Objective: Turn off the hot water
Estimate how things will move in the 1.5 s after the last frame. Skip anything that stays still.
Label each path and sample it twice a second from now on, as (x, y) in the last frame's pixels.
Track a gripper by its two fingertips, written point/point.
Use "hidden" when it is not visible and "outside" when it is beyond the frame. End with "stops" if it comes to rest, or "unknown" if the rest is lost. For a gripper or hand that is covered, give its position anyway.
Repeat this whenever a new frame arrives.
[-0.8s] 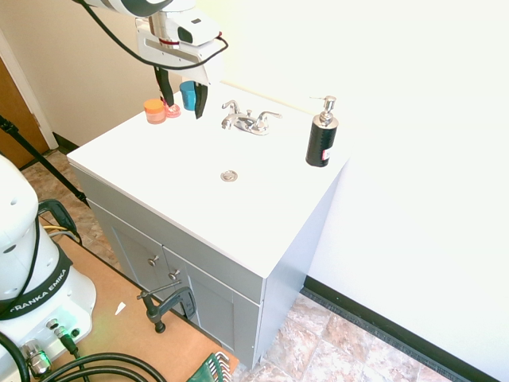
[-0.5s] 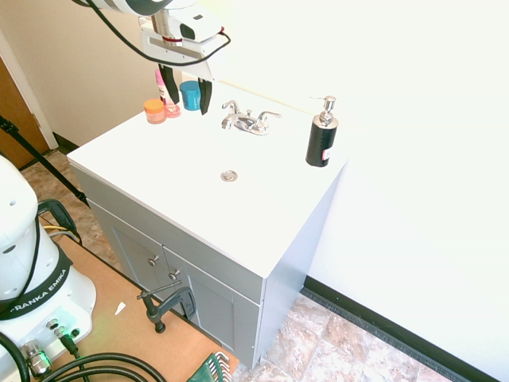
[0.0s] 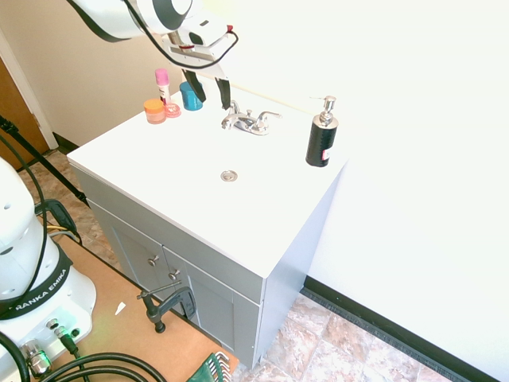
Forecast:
robot gripper: (204, 102)/(226, 110) (227, 105)/(247, 112) (223, 102)/(243, 109) (217, 99)/(237, 106)

